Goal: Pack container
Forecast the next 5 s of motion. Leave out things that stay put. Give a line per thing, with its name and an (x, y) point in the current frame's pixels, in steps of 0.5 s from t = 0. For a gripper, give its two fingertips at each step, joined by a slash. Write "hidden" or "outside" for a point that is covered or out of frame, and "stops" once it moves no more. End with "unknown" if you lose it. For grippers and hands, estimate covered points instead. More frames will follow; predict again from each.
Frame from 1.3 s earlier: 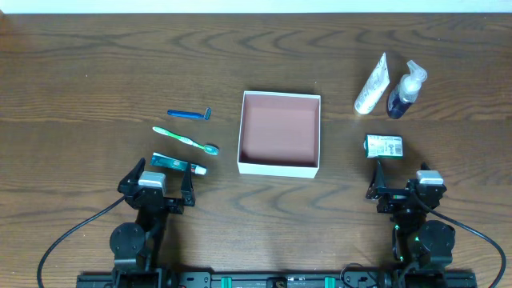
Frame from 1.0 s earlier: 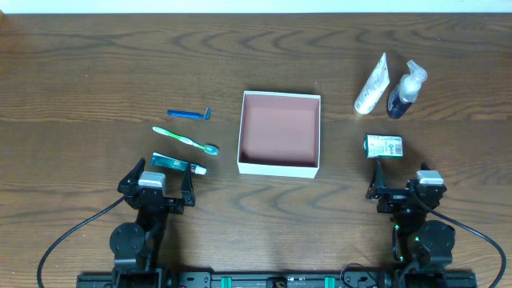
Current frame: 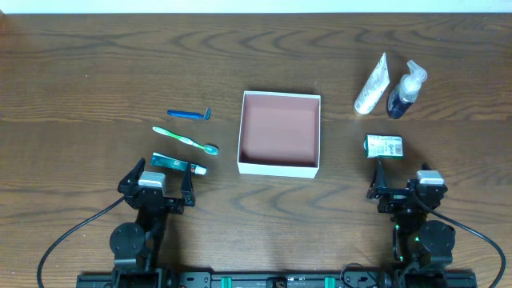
white lotion tube: (373, 86) (373, 86) (373, 86) (373, 86) (373, 86) (373, 86) (373, 86) (374, 93) (376, 64) (304, 81) (277, 95)
robot's right gripper: (378, 162)/(423, 164) (378, 154)/(424, 154) (378, 97)/(427, 90) (369, 81)/(415, 72) (359, 78)/(396, 72) (359, 80)/(388, 76) (372, 77)/(381, 76) (377, 81)/(379, 80) (395, 50)/(398, 49) (303, 77)/(305, 77) (271, 95)/(273, 94)

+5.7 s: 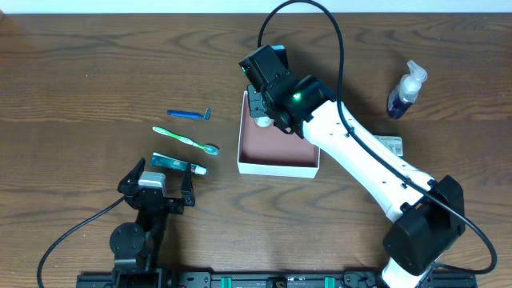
robot's right gripper: (265, 94)/(267, 94) (262, 95)/(264, 95) (259, 92)/(261, 92) (247, 92)/(271, 91) (245, 90)/(273, 88) (313, 62)/(356, 62) (403, 65)/(451, 70) (398, 75)/(438, 76) (400, 81)/(418, 80) (405, 80)/(416, 80) (406, 80)/(416, 81)

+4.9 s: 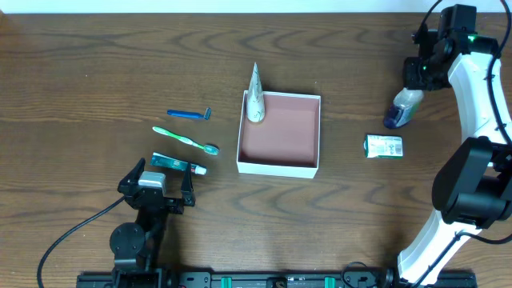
pump bottle with blue liquid: (406, 102) (382, 83) (314, 88) (289, 97) (281, 98) (277, 101) (277, 116) stops
robot's right gripper: (406, 81)/(416, 81) (398, 57)/(408, 56) (303, 65)/(312, 60) (276, 74)/(284, 68) (269, 76)/(276, 71) (265, 79)/(272, 74) (260, 79)/(273, 70) (261, 80)/(277, 69) (295, 103)/(295, 103) (280, 137)/(280, 137) (278, 142)/(278, 142)

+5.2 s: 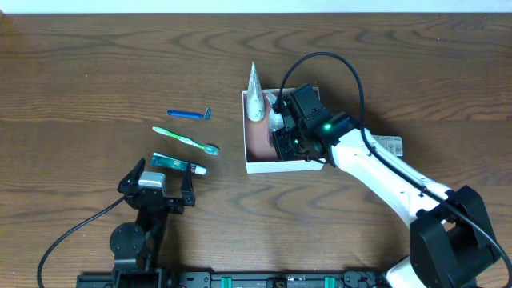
pump bottle with blue liquid: (277, 119) (276, 115) (275, 111) (274, 108) stops
robot's right gripper: (279, 143)/(279, 143) (280, 135)/(280, 135) (281, 126)/(281, 126) (282, 123)/(282, 123) (284, 121)/(284, 121) (291, 111)/(313, 107) (353, 132)/(398, 136) (390, 139)/(434, 152) (371, 142)/(411, 147) (360, 143)/(395, 144) (365, 142)/(401, 141)

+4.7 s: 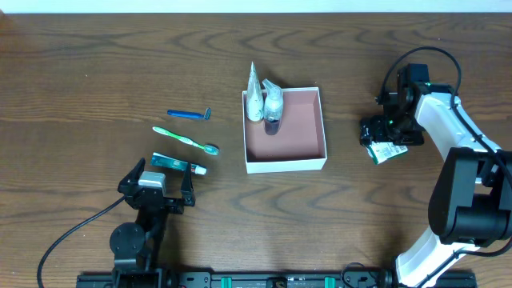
green and white soap pack: (386, 148) (386, 149) (386, 149) (379, 145) (378, 146) (380, 145) (357, 115) (331, 92) (302, 94) (301, 99) (300, 106)
robot's right gripper: (362, 142)/(397, 142) (368, 143)/(405, 143) (366, 143)/(403, 145) (362, 137)/(396, 152) (360, 139)/(394, 152) (362, 141)/(393, 151) (356, 115)/(388, 121) (302, 90)/(334, 87) (281, 95)/(314, 92) (285, 100)/(319, 99) (280, 100)/(315, 99)

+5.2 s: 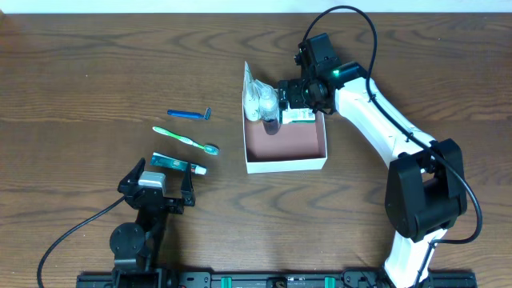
robot's left gripper: (145, 160)/(187, 164) (145, 160)/(187, 164) (145, 160)/(187, 164) (145, 160)/(187, 164) (145, 161)/(187, 164) (144, 180)/(184, 174) (169, 156)/(203, 147) (155, 174)/(179, 144) (162, 187)/(183, 158) (171, 182)/(184, 164) (176, 177)/(184, 168)
robot's right gripper: (279, 99)/(314, 98) (279, 98)/(314, 97) (292, 77)/(329, 77) (374, 71)/(412, 83) (409, 78)/(447, 96) stops

